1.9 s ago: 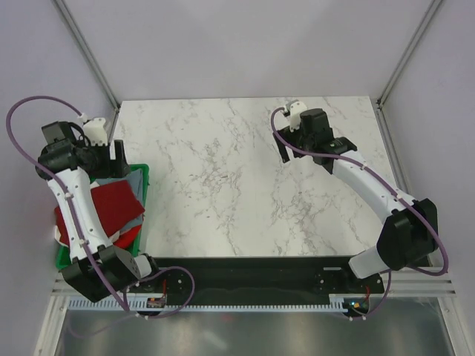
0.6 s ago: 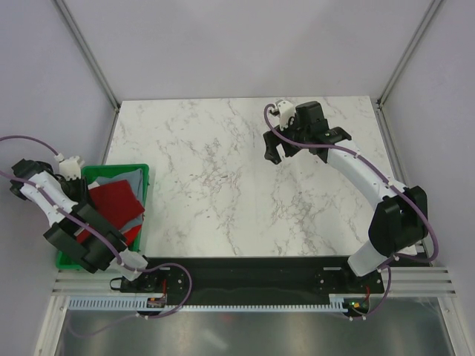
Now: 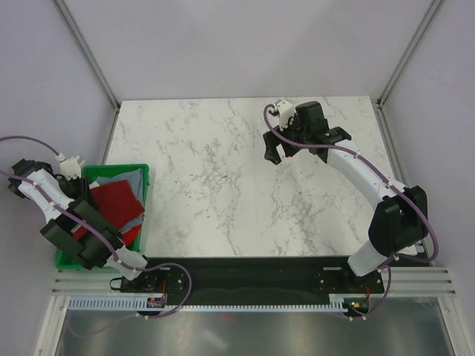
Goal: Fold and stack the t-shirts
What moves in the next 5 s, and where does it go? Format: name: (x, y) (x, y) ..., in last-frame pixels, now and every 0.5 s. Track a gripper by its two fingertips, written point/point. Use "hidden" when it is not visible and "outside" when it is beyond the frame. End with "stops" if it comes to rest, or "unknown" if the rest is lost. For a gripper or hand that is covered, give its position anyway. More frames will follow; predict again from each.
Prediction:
dark red t-shirt: (101, 210) (102, 207) (113, 153) (122, 154) (127, 156) (126, 157) (126, 157) (126, 157) (204, 131) (232, 145) (244, 163)
robot's left gripper: (92, 209)/(96, 208) (88, 189)/(88, 189) (128, 95)/(128, 95) (179, 102)/(187, 109) (164, 143)/(174, 148) (161, 157)/(168, 161) (155, 158)/(158, 160) (161, 145)/(161, 145) (188, 78)/(188, 78) (222, 104)/(222, 104) (262, 129)/(262, 129)
robot's right gripper: (266, 156)/(283, 143) (265, 157)/(282, 143) (268, 131)/(287, 119) (288, 128)/(311, 117) (289, 141)/(310, 129) (287, 144)/(307, 132) (283, 148)/(302, 136) (281, 148)/(300, 136) (281, 146)/(300, 134) (288, 147)/(306, 132) (292, 160)/(308, 141)

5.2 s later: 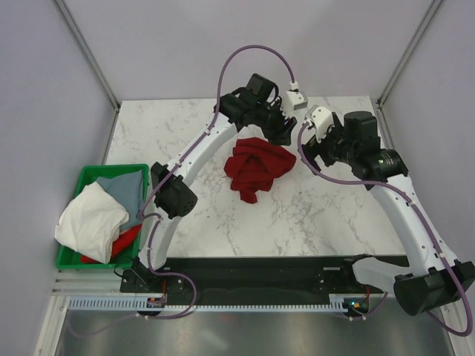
dark red t-shirt: (257, 166) (264, 166) (264, 166) (263, 163) (257, 144) (250, 135) (278, 165) (278, 165) (278, 165) (278, 165) (274, 162)
robot's left gripper: (284, 132)/(289, 142) (182, 117)/(194, 121) (184, 154)/(195, 158) (175, 155)/(186, 158) (176, 147)/(187, 150) (181, 142)/(192, 143) (208, 151)/(216, 154) (195, 152)/(203, 154) (187, 153)/(196, 155) stops
robot's right gripper: (302, 159)/(320, 138) (280, 141)/(294, 127) (256, 134)/(265, 126) (257, 140)/(258, 139) (245, 105)/(245, 105) (283, 99)/(283, 99) (305, 149)/(311, 142) (281, 171)/(285, 158) (266, 179)/(268, 168) (268, 182)/(271, 171) (271, 172)/(271, 172)

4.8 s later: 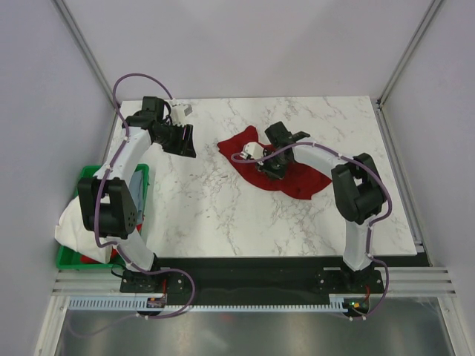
dark red t-shirt: (278, 165) (265, 157) (273, 157) (275, 157) (275, 157) (275, 157) (268, 140) (288, 153) (289, 156) stops
robot's left gripper: (185, 153)/(195, 155) (187, 149)/(197, 151) (199, 147)/(209, 149) (214, 148)/(220, 150) (216, 149)/(222, 151) (222, 150)/(222, 150) (169, 96)/(169, 96) (189, 130)/(196, 134) (220, 139)/(227, 143) (226, 140)/(232, 144) (232, 143)/(232, 143)
robot's right gripper: (271, 179)/(271, 178) (273, 114)/(273, 114) (311, 108)/(311, 108) (315, 113)/(315, 113) (317, 115)/(317, 115) (319, 115)/(319, 115) (339, 97)/(339, 97) (341, 114)/(341, 114) (335, 121)/(335, 121) (335, 126)/(335, 126) (335, 128)/(335, 128)

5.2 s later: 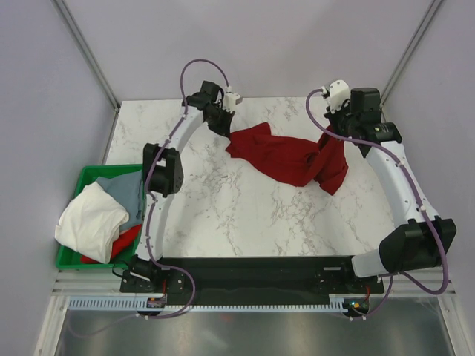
dark red t-shirt: (290, 157) (261, 136) (258, 168) (260, 187) stops
robot's left gripper: (229, 135)/(229, 135) (181, 85)/(181, 85) (184, 130)/(184, 130) (191, 141)/(195, 142) (183, 141)/(190, 144) (184, 145)/(192, 148) stops
robot's right gripper: (335, 125)/(335, 125) (342, 90)/(342, 90) (337, 130)/(337, 130) (323, 151)/(329, 148) (327, 196)/(332, 193) (333, 203)/(338, 201) (336, 204)/(340, 203) (335, 206)/(339, 206) (335, 205)/(337, 205) stops

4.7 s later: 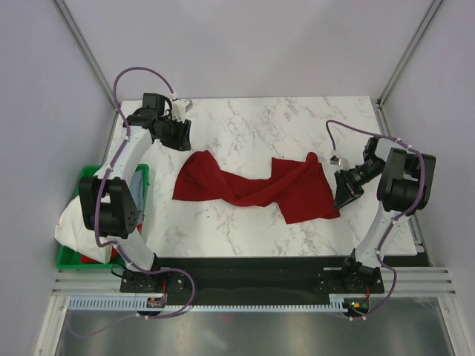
robot's left gripper: (182, 145)/(190, 148) (180, 145)/(188, 148) (180, 181)/(185, 184) (178, 187)/(184, 191) (176, 185)/(182, 189) (180, 194)/(180, 194) (173, 188)/(173, 188) (175, 198)/(180, 203) (193, 189)/(197, 195) (195, 188)/(195, 188) (188, 146)/(195, 153)
robot's right gripper: (334, 207)/(336, 207) (337, 190)/(337, 190) (336, 149)/(336, 149) (336, 147)/(336, 147) (335, 148)/(335, 148) (336, 146)/(336, 146) (346, 116)/(346, 116) (345, 117)/(345, 117) (344, 121)/(344, 121) stops

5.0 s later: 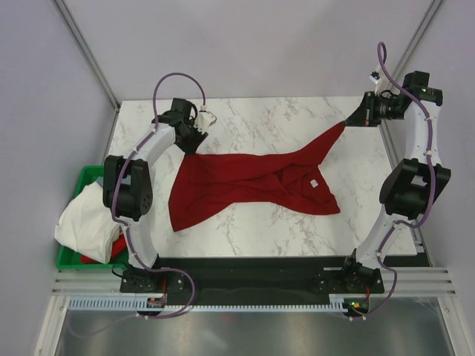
dark red t-shirt: (255, 181) (255, 181) (255, 181) (255, 181) (255, 181) (255, 181) (255, 181) (261, 166) (264, 149) (269, 149) (272, 150)
robot's left gripper: (189, 148)/(195, 153) (186, 168)/(191, 172) (191, 175)/(196, 179) (193, 173)/(198, 178) (193, 178)/(198, 182) (194, 180)/(199, 184) (196, 181)/(196, 181) (185, 149)/(185, 149) (161, 109)/(161, 109) (134, 109)/(134, 109) (123, 99)/(123, 99)
robot's right gripper: (344, 123)/(344, 123) (342, 127)/(342, 127) (341, 128)/(341, 128) (341, 128)/(341, 128) (341, 128)/(341, 128) (341, 128)/(341, 128) (341, 128)/(341, 128) (355, 109)/(355, 109) (412, 75)/(412, 75) (441, 81)/(441, 81) (449, 69)/(449, 69)

